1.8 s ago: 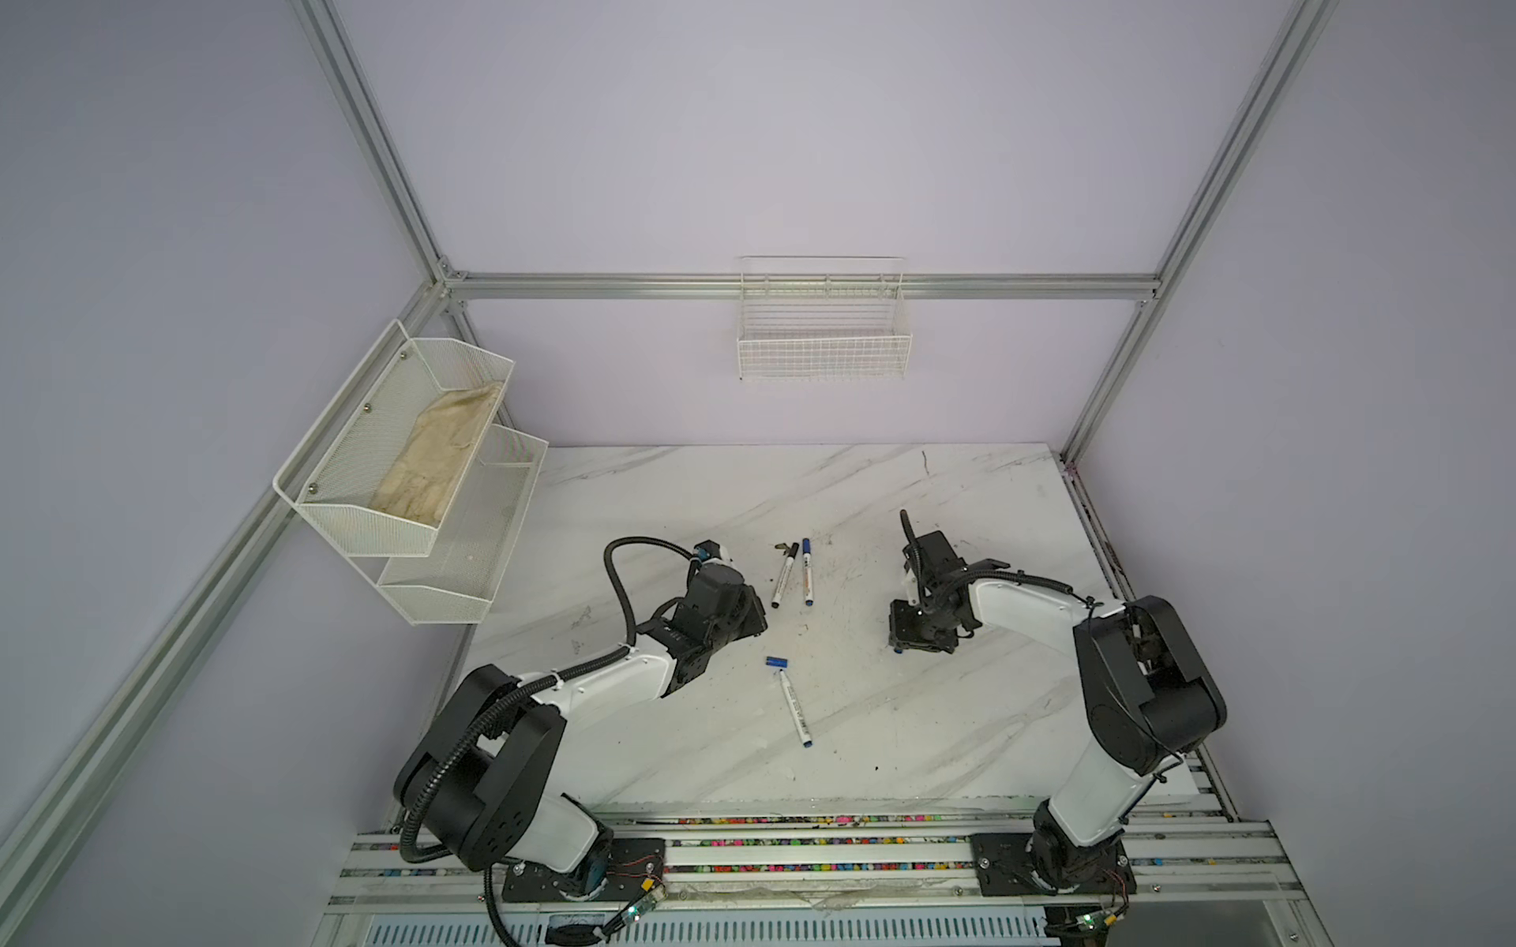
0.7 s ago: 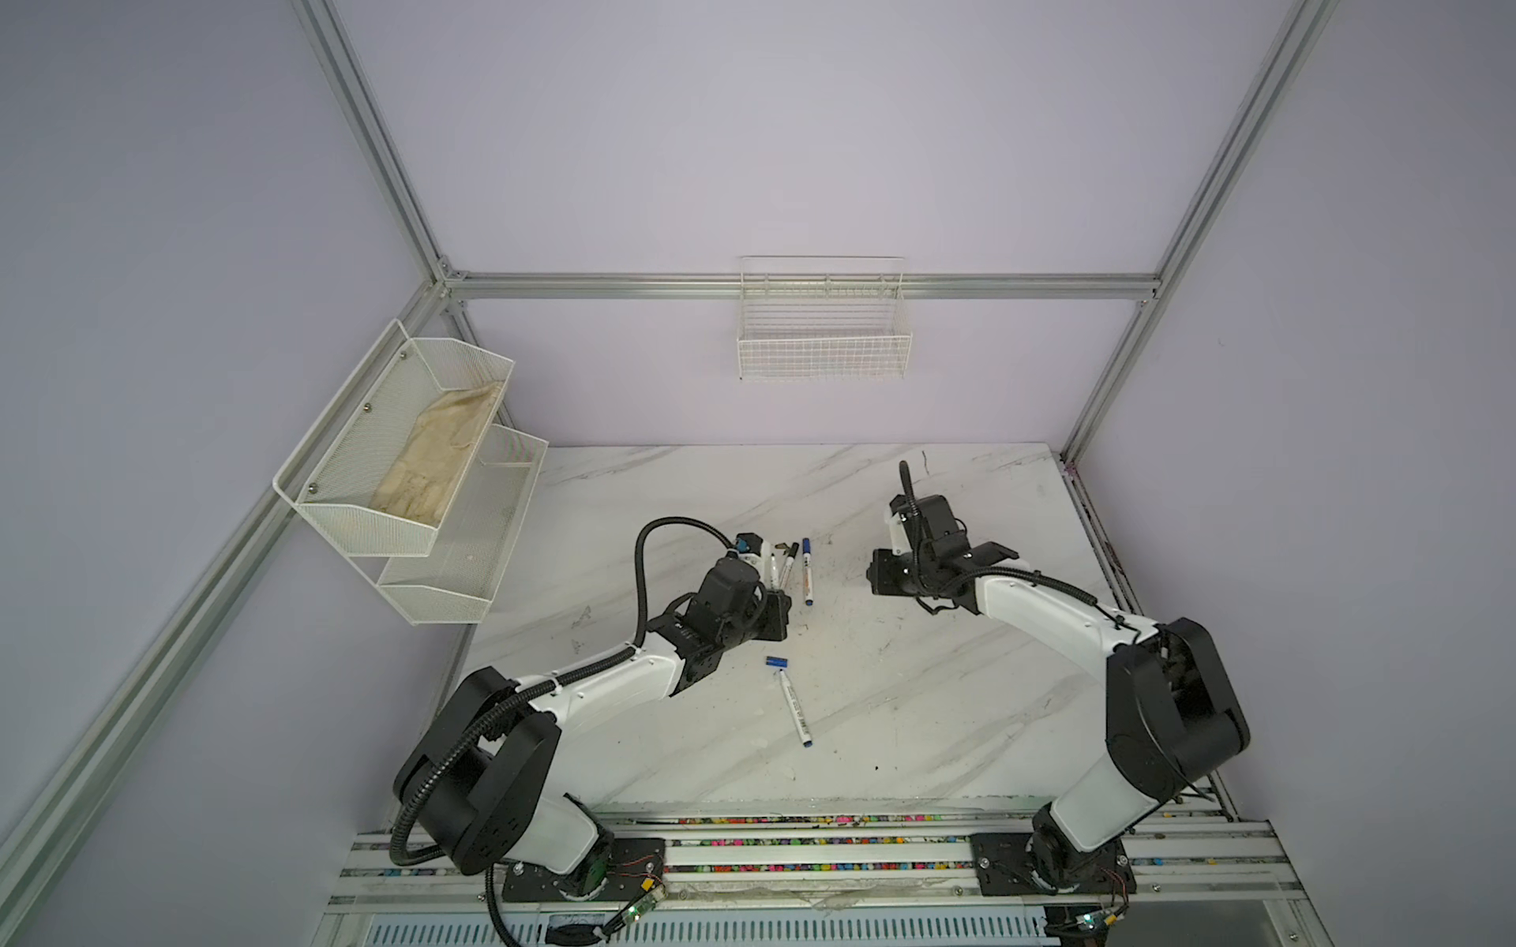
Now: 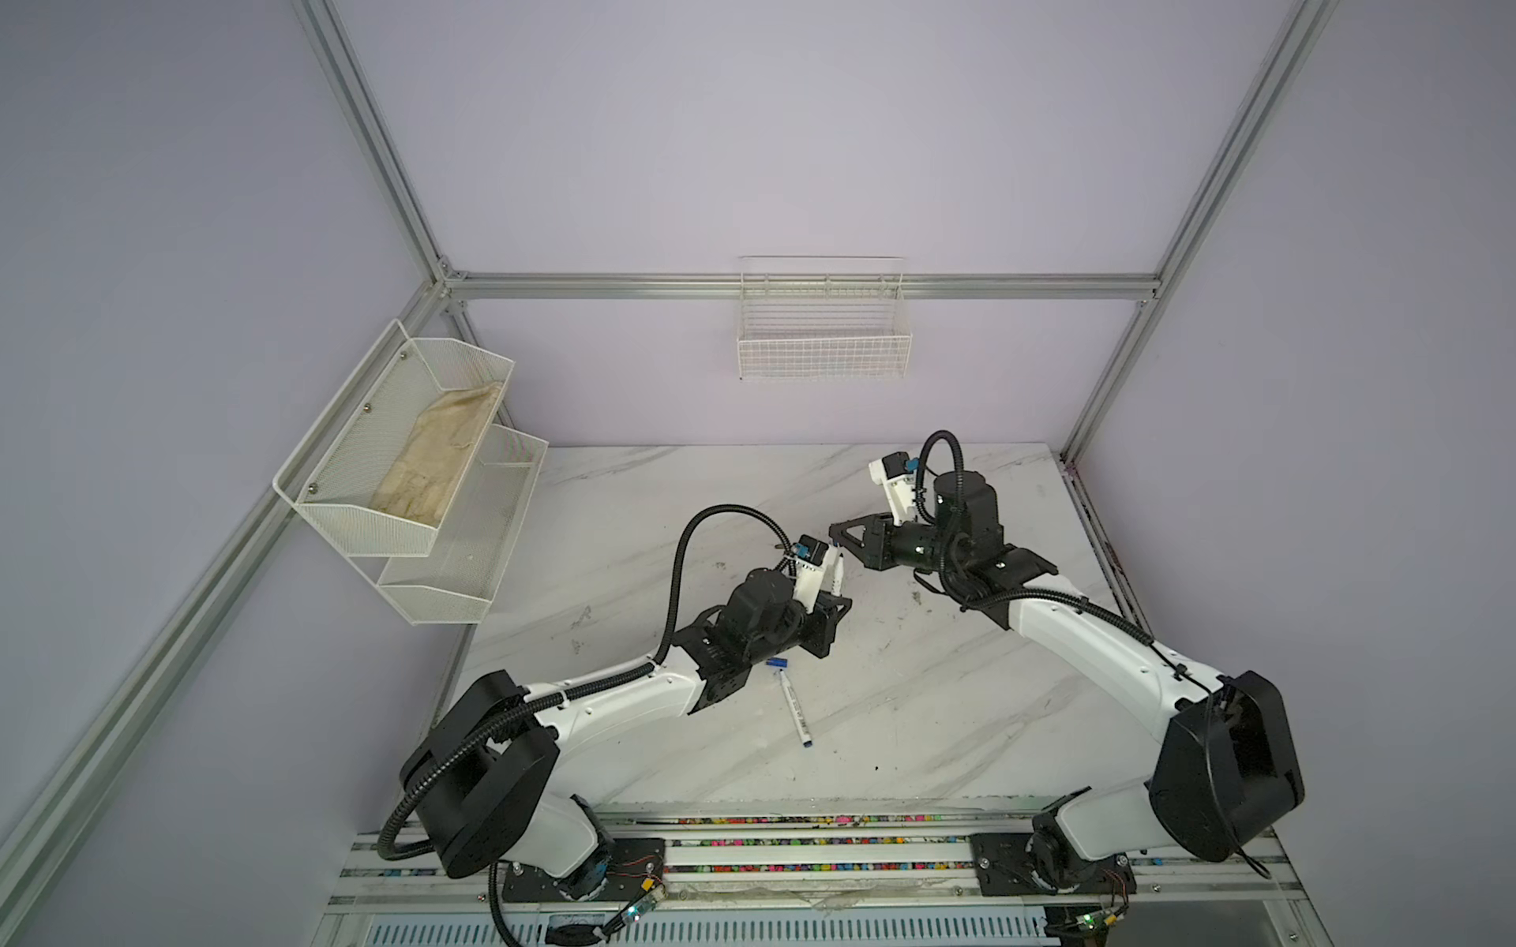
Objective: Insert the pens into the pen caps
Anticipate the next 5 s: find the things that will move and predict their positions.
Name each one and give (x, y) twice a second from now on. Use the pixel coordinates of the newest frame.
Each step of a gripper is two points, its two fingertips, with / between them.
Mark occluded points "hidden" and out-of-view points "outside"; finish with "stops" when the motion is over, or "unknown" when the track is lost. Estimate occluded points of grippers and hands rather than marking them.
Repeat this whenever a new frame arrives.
white marker pen: (836, 582) (838, 581) (838, 578) (838, 578) (838, 578) (838, 578) (841, 579) (840, 581) (834, 578) (817, 573) (802, 570)
robot's left gripper: (845, 601)/(851, 604) (847, 597)/(852, 600) (848, 595)/(854, 597) (848, 594)/(854, 597) (848, 593)/(854, 596) (848, 593)/(853, 596) (851, 588)/(857, 591) (850, 590)/(855, 592) (840, 582)/(845, 586) (829, 573)/(834, 576) (802, 571)/(808, 574)

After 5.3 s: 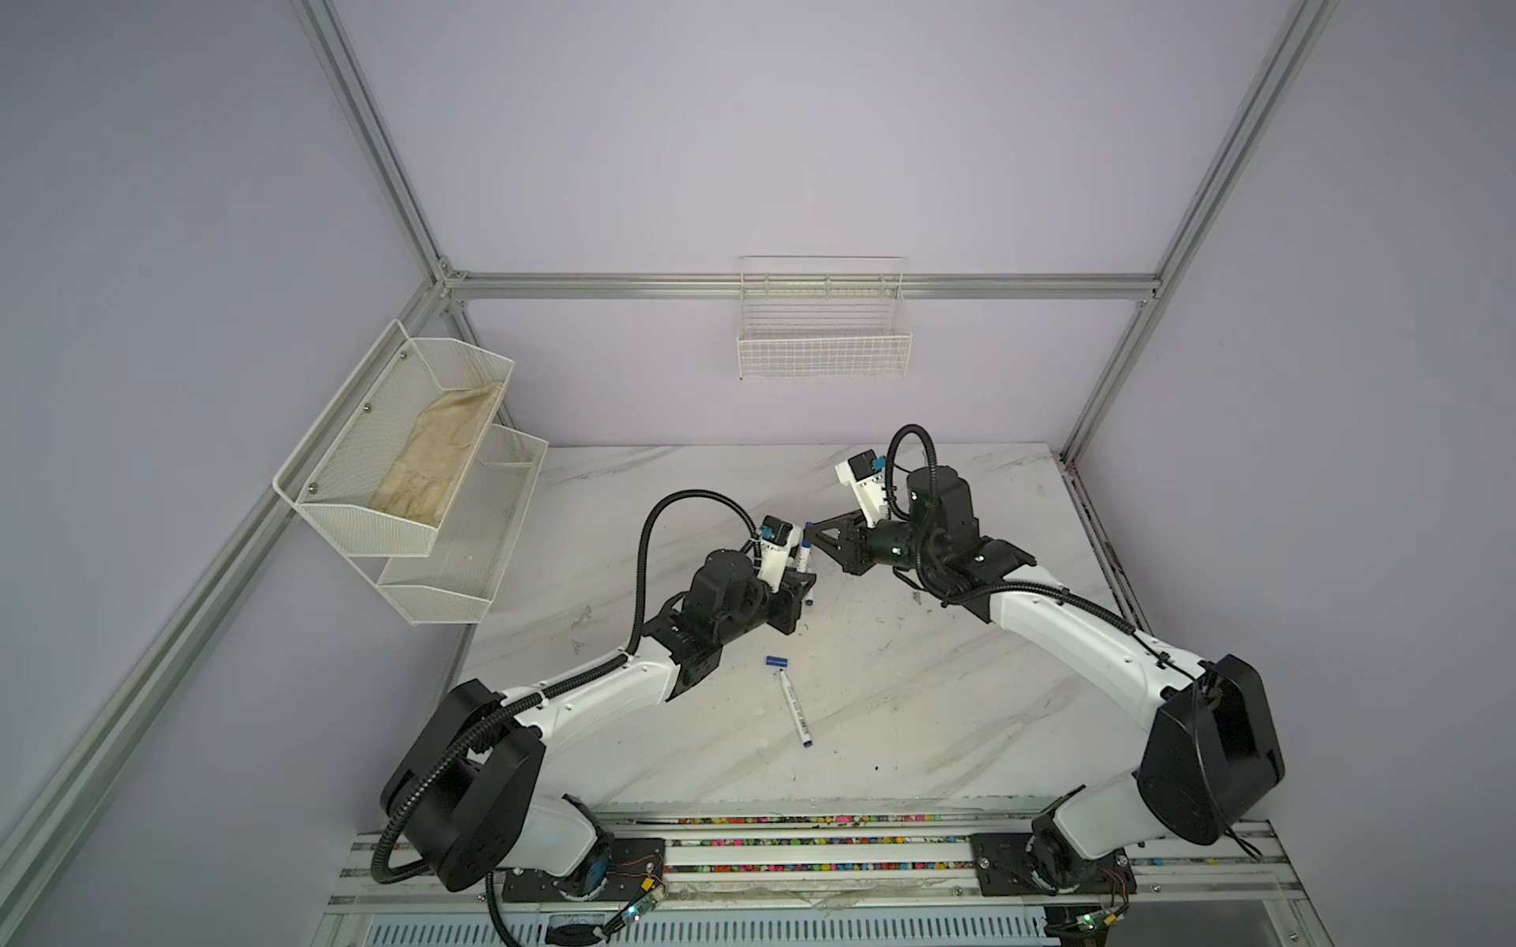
white marker pen: (801, 568) (802, 568) (799, 549) (791, 521) (792, 513) (796, 517) (796, 518) (805, 536) (817, 558) (829, 580) (832, 580)
blue pen cap: (808, 535) (807, 529) (802, 515) (788, 486) (785, 478) (790, 481) (791, 483) (801, 500) (814, 521) (827, 542) (829, 545)
robot's left gripper: (806, 568)/(811, 571) (811, 564)/(815, 566) (805, 565)/(810, 568) (805, 511)/(810, 513) (807, 517)/(812, 519) (813, 522)/(819, 523) (814, 525)/(819, 527) (813, 527)/(825, 531) (775, 558)/(801, 562) (706, 603)/(737, 594) (701, 608)/(734, 599)
robot's right gripper: (808, 544)/(812, 542) (808, 535)/(813, 533) (807, 533)/(811, 531) (814, 558)/(830, 553) (826, 513)/(842, 505) (798, 510)/(811, 503) (789, 511)/(794, 508) (789, 509)/(794, 507) (824, 504)/(830, 505) (825, 558)/(830, 559) (825, 562)/(831, 563)

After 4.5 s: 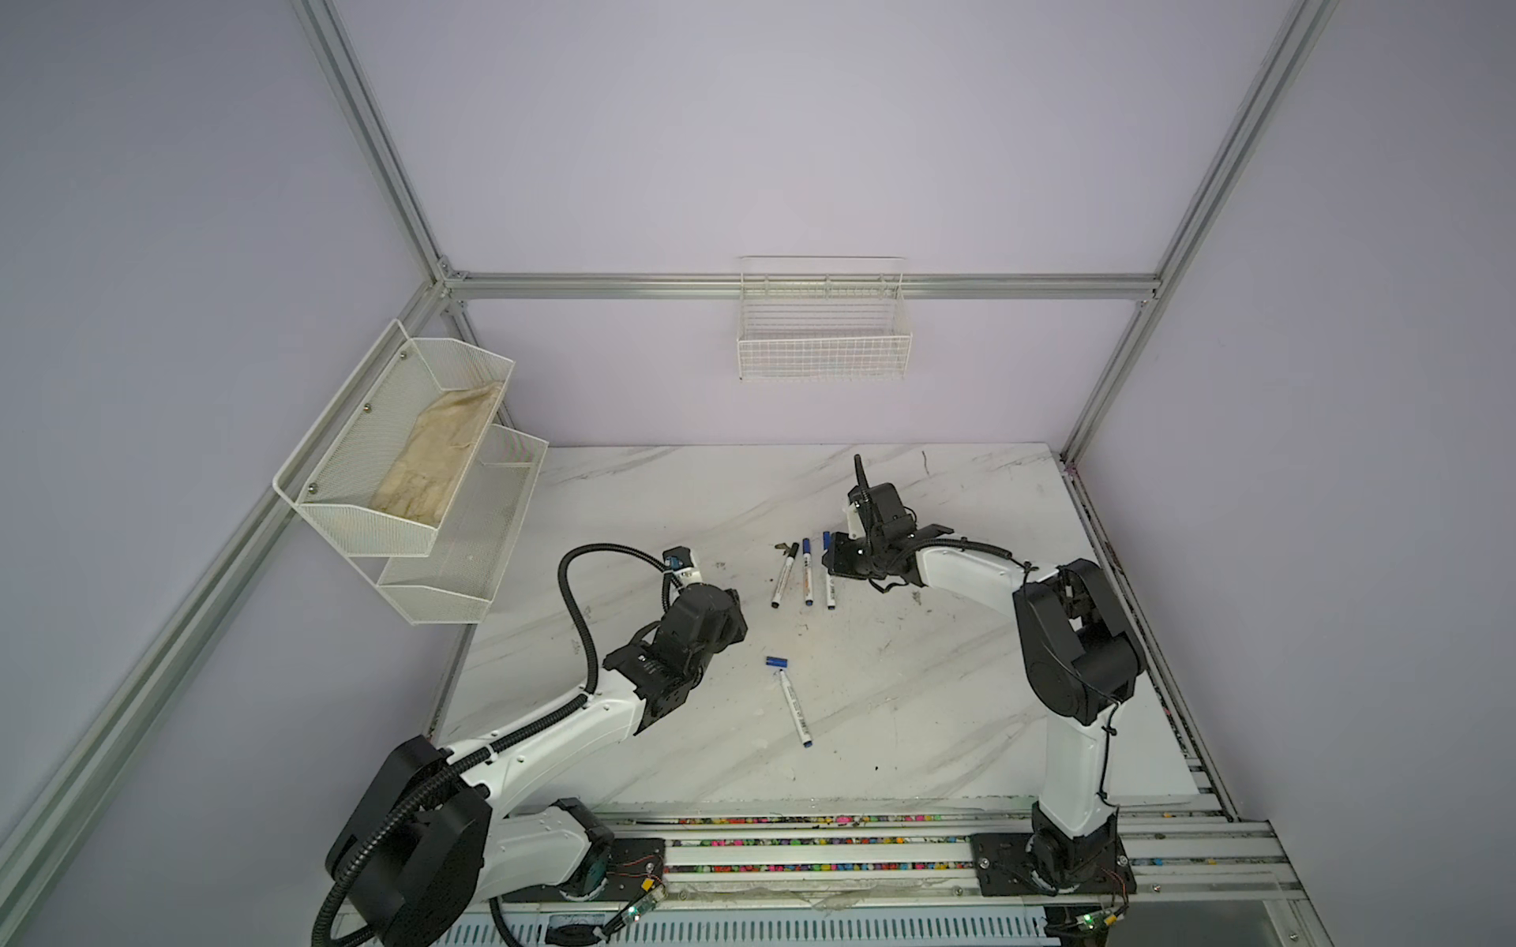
white marker pen: (793, 708) (793, 708) (793, 708) (794, 708) (795, 708) (796, 708) (809, 711) (804, 658) (787, 563) (787, 561) (760, 558)
robot's left gripper: (706, 603)/(737, 594) (701, 608)/(734, 599) (703, 613)/(736, 604) (699, 616)/(731, 605) (670, 645)/(702, 629) (667, 647)/(699, 630) (666, 647)/(699, 630) (690, 636)/(723, 623) (778, 591)/(802, 596) (793, 590)/(811, 595) (801, 580)/(806, 581)
robot's right gripper: (825, 558)/(830, 559) (825, 562)/(831, 563) (822, 561)/(837, 564) (820, 548)/(839, 548) (774, 654)/(790, 639) (786, 700)/(802, 683) (795, 705)/(800, 700) (810, 617)/(816, 614) (784, 563)/(788, 561) stops

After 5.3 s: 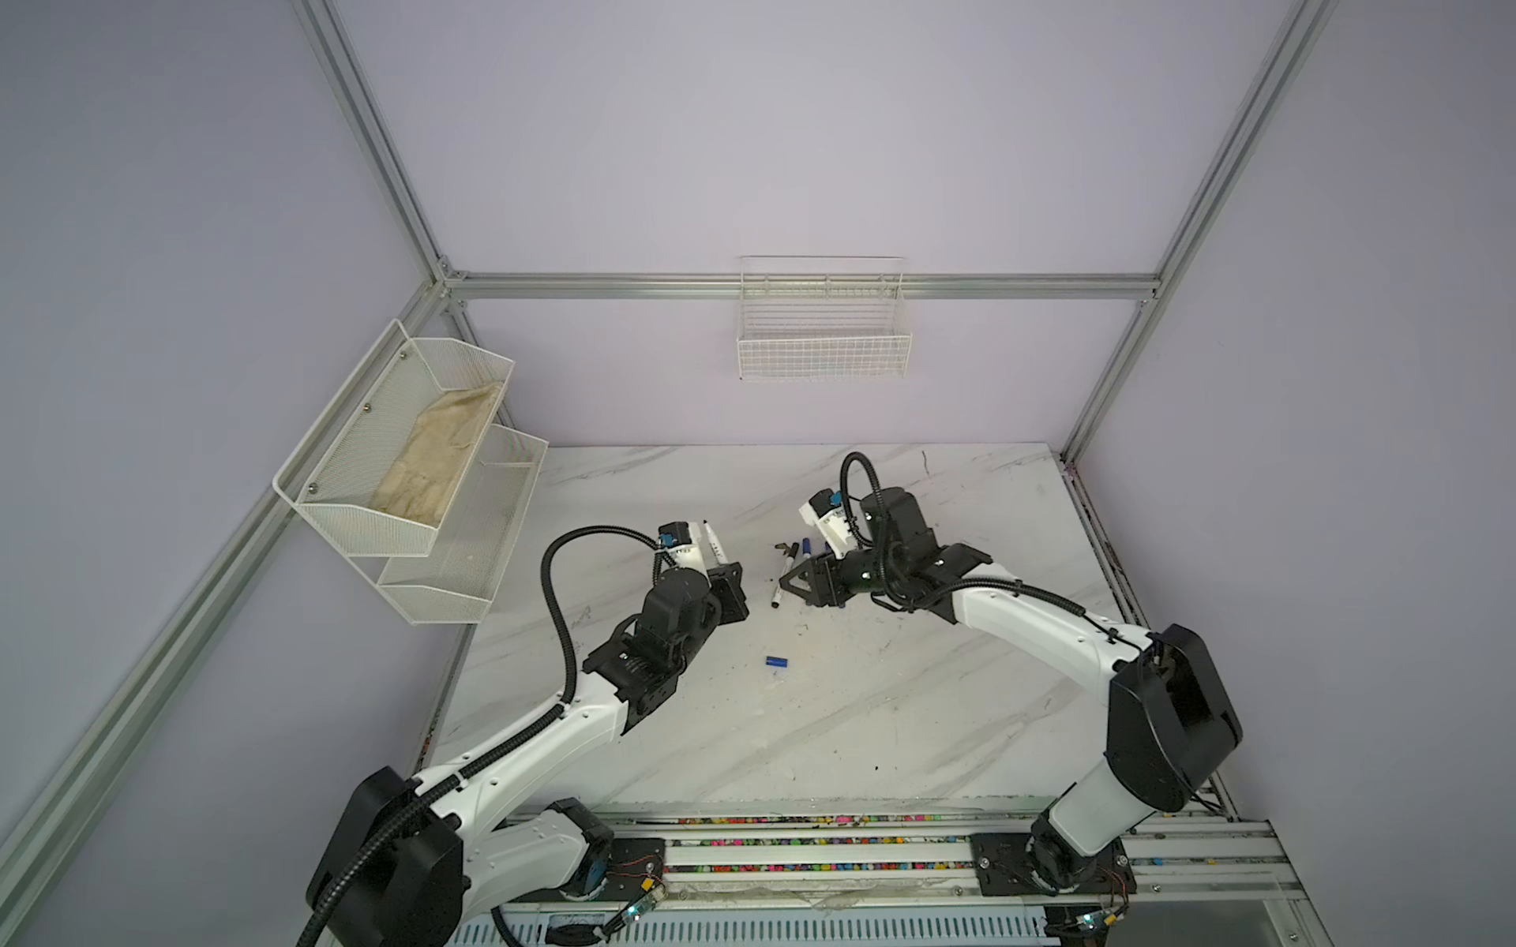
white marker pen: (718, 554) (668, 563) (672, 566) (679, 569) (685, 571) (683, 571) (680, 573) (680, 573) (685, 573) (709, 580) (734, 587)
robot's left gripper: (734, 569)/(739, 568) (682, 579)/(688, 576) (682, 580)/(688, 578) (694, 592)/(700, 589) (699, 592)/(705, 590) (699, 589)/(704, 587) (696, 591)/(702, 589) (696, 591)/(702, 589) (700, 595)/(706, 593) (709, 598)/(715, 596) (744, 610)/(750, 610)
robot's right gripper: (780, 582)/(796, 574) (742, 649)/(762, 631) (760, 655)/(777, 637) (806, 674)/(826, 655) (801, 667)/(822, 654) (800, 680)/(820, 669) (785, 668)/(805, 657) (787, 666)/(808, 652) (796, 663)/(812, 652) (793, 655)/(804, 649) (811, 580)/(816, 579)

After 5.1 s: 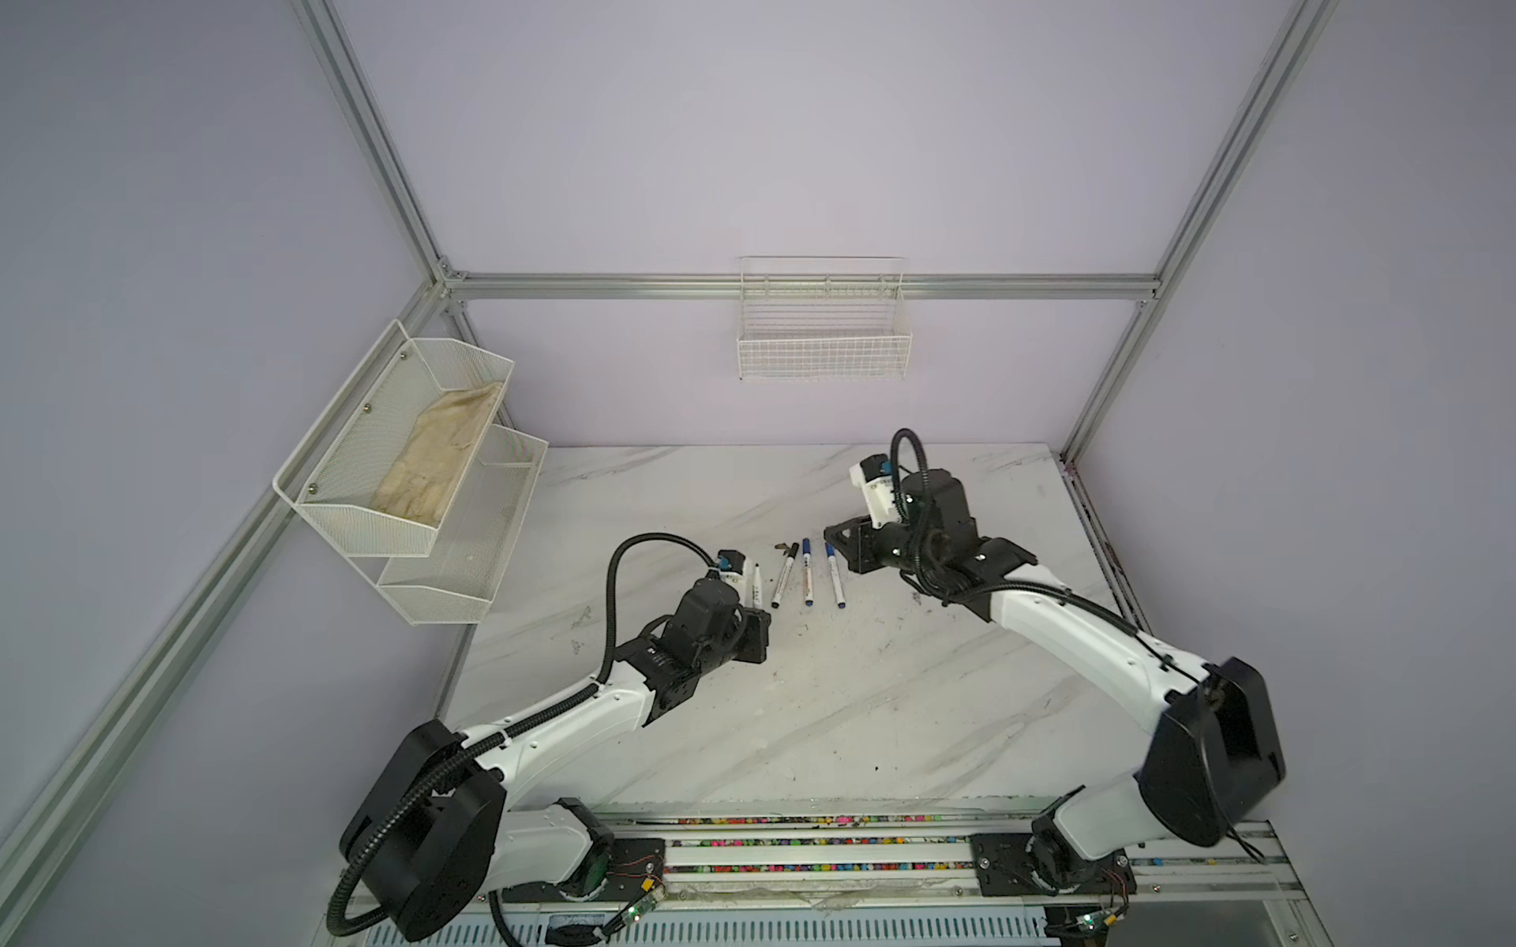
white marker pen: (756, 594) (803, 594) (805, 587) (810, 584) (815, 580) (820, 578) (820, 573) (820, 555) (821, 551) (824, 561) (819, 564)
robot's left gripper: (762, 618)/(768, 619) (806, 618)/(811, 620) (810, 609)/(816, 611) (813, 603)/(818, 606) (826, 591)/(831, 594) (826, 591)/(830, 594) (827, 579)/(831, 583) (830, 545)/(836, 549) (828, 557)/(833, 561) stops
robot's right gripper: (824, 536)/(829, 535) (807, 531)/(811, 529) (806, 533)/(810, 532) (805, 542)/(808, 540) (815, 538)/(817, 537) (817, 546)/(819, 543) (820, 538)/(822, 535) (821, 535)/(831, 524) (834, 512)/(848, 500) (815, 513)/(825, 504) (816, 516)/(820, 512)

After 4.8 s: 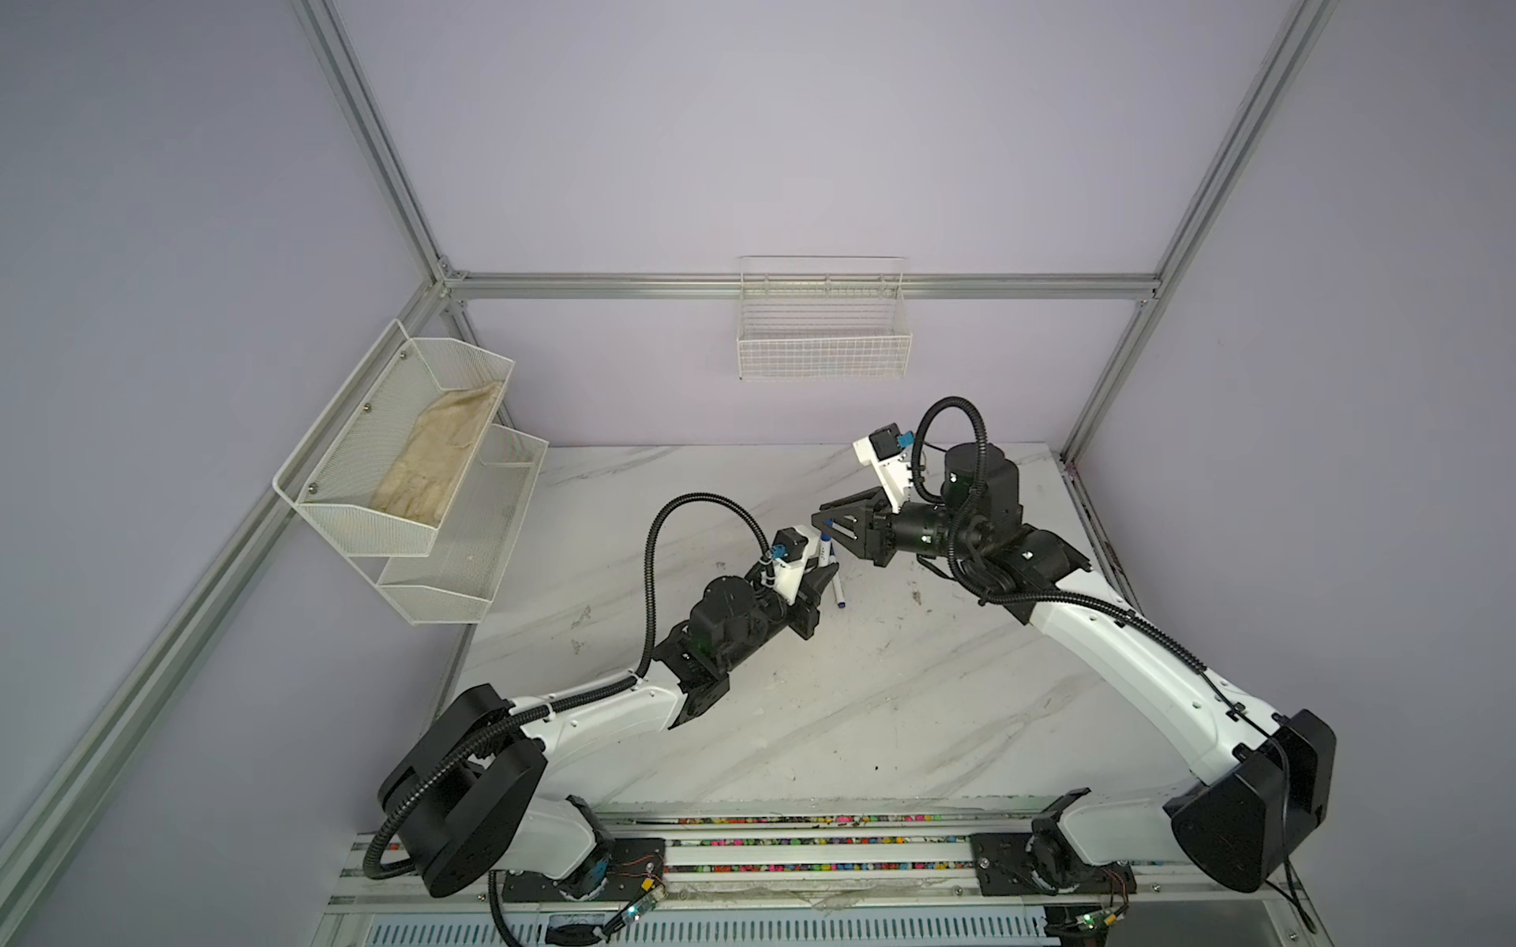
white marker pen: (824, 561) (811, 569) (799, 575) (794, 573) (788, 572) (787, 574) (792, 572) (798, 562) (806, 568) stops
blue pen cap: (827, 530) (814, 537) (802, 542) (797, 540) (792, 538) (794, 541) (798, 537) (800, 526) (807, 533) stops
robot's left gripper: (832, 562)/(837, 566) (828, 567)/(834, 571) (799, 577)/(803, 580) (792, 572)/(796, 575) (784, 562)/(789, 565) (785, 570)/(790, 574) (797, 578)/(803, 581) stops
robot's right gripper: (812, 519)/(821, 511) (811, 520)/(815, 517) (796, 529)/(800, 527) (790, 528)/(795, 524) (769, 544)/(774, 539) (793, 533)/(797, 530) (801, 541)/(807, 536) (806, 560)/(817, 554) (801, 534)/(812, 527) (802, 526)/(805, 524) (801, 541)/(805, 538)

